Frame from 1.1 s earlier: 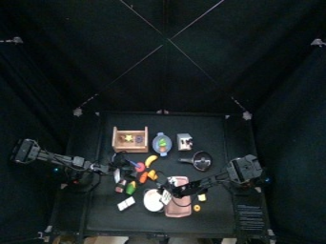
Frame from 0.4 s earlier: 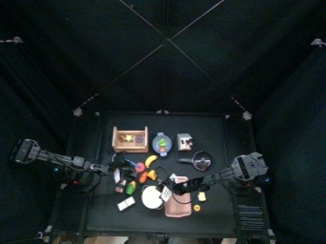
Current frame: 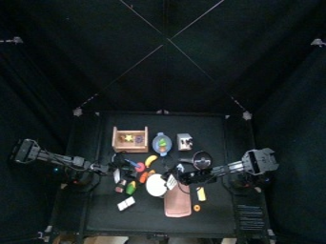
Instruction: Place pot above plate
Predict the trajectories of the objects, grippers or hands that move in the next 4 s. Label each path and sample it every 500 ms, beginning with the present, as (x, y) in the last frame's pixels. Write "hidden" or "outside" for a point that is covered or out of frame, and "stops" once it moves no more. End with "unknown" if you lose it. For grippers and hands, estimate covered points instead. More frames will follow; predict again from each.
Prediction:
white pot: (156, 185) (164, 171) (169, 166) (170, 163) (170, 161) (169, 161) (168, 165) stops
robot's right gripper: (164, 176) (171, 163) (176, 159) (177, 156) (177, 154) (176, 157) (176, 159) stops

